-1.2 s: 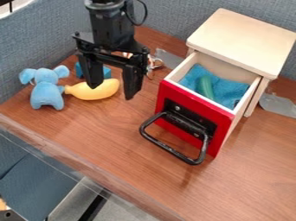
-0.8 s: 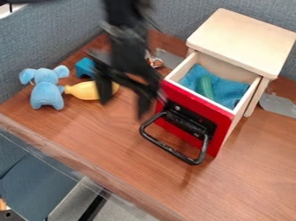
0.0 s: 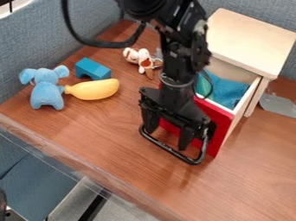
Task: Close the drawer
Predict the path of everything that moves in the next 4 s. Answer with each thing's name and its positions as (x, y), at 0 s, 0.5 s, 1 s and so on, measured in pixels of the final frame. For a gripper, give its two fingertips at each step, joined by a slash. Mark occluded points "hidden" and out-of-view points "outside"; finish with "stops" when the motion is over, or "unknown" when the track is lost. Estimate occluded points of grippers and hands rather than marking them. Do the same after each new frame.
red-fronted wooden drawer: (205, 105) (204, 99) (213, 92) (220, 86) (224, 81) (228, 77) stops
black robot gripper: (150, 132)/(182, 149) (157, 126)/(187, 142) (170, 119)/(199, 133) (178, 113)/(207, 126) (183, 107)/(212, 120) (189, 102)/(216, 115) (190, 100)/(217, 114) (185, 98)/(214, 112) (186, 89)/(218, 102)

